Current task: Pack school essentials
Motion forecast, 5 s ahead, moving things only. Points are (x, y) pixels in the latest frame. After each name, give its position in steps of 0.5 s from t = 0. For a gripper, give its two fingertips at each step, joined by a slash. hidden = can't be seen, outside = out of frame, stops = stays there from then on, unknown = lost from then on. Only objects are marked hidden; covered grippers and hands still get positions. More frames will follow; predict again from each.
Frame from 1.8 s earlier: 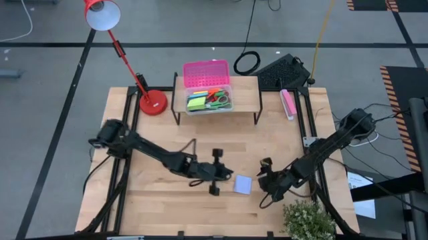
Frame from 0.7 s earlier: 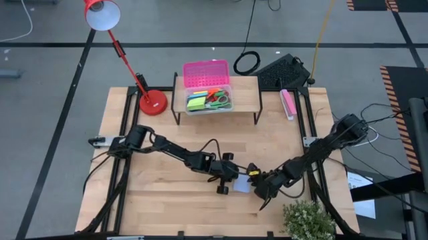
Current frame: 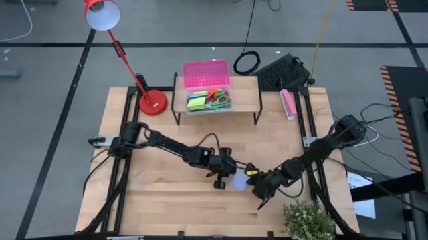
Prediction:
lavender sticky note pad: (240, 179) (233, 147) (226, 99) (219, 94) (221, 95) stops
robot's left gripper: (234, 172)/(234, 173) (214, 139)/(214, 142) (197, 111)/(198, 113) (193, 107)/(194, 109) (199, 104)/(200, 106) (200, 103)/(201, 105) (201, 99)/(202, 101) (204, 103)/(205, 105) (204, 101)/(205, 103) (206, 132)/(206, 132) (191, 144)/(191, 144)
robot's right gripper: (247, 183)/(246, 183) (240, 156)/(240, 156) (231, 105)/(231, 104) (222, 98)/(222, 98) (223, 100)/(224, 98) (222, 103)/(223, 94) (229, 115)/(231, 106) (236, 118)/(237, 111) (235, 124)/(236, 119) (245, 135)/(245, 134) (257, 144)/(257, 144)

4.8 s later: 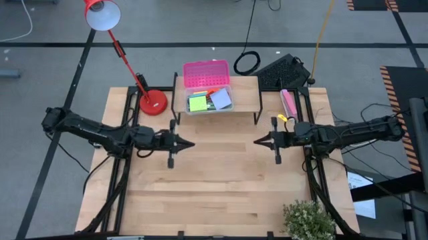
robot's left gripper: (196, 144)/(196, 144) (182, 145)/(182, 145) (176, 144)/(176, 144) (175, 144)/(175, 144) (173, 143)/(173, 143) (169, 144)/(169, 144) stops
robot's right gripper: (253, 142)/(253, 142) (262, 147)/(261, 147) (265, 146)/(265, 146) (269, 145)/(269, 145) stops

